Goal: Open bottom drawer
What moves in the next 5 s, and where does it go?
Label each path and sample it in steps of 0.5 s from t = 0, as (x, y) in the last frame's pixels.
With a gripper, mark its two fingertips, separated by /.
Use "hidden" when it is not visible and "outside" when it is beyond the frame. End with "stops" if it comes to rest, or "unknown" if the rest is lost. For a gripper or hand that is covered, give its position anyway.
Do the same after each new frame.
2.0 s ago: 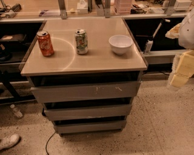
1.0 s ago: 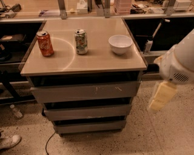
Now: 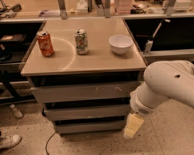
robot gripper with yellow fingers: (131, 94)/(127, 137) (120, 108)/(117, 151) (113, 119)/(111, 154) (111, 122)/(108, 154) (111, 121)/(106, 152) (111, 120)/(104, 150) (110, 122)/(103, 149) (110, 123)/(103, 148) (109, 124)/(102, 148) (109, 124)/(102, 147) (109, 122)/(102, 143)

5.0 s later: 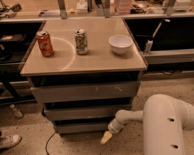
robot gripper with yellow fingers: (109, 122)/(102, 143) (109, 122)/(102, 143) (109, 121)/(102, 142) (109, 120)/(101, 140) (109, 119)/(101, 139) (108, 120)/(100, 139) (106, 122)/(100, 136) (104, 127)/(101, 132) (103, 128)/(103, 131) stops

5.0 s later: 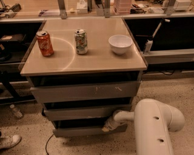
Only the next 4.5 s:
gray bottom drawer: (90, 127) (90, 129) (90, 130) (90, 131) (91, 132) (91, 135) (91, 137) (91, 139) (92, 141) (92, 141)
robot gripper with yellow fingers: (103, 127)/(103, 130) (104, 129)/(103, 132) (104, 131)/(103, 134) (104, 133)/(104, 136) (105, 135)/(104, 138) (105, 137)/(105, 139) (106, 139)/(106, 141) (106, 141)/(106, 144) stops

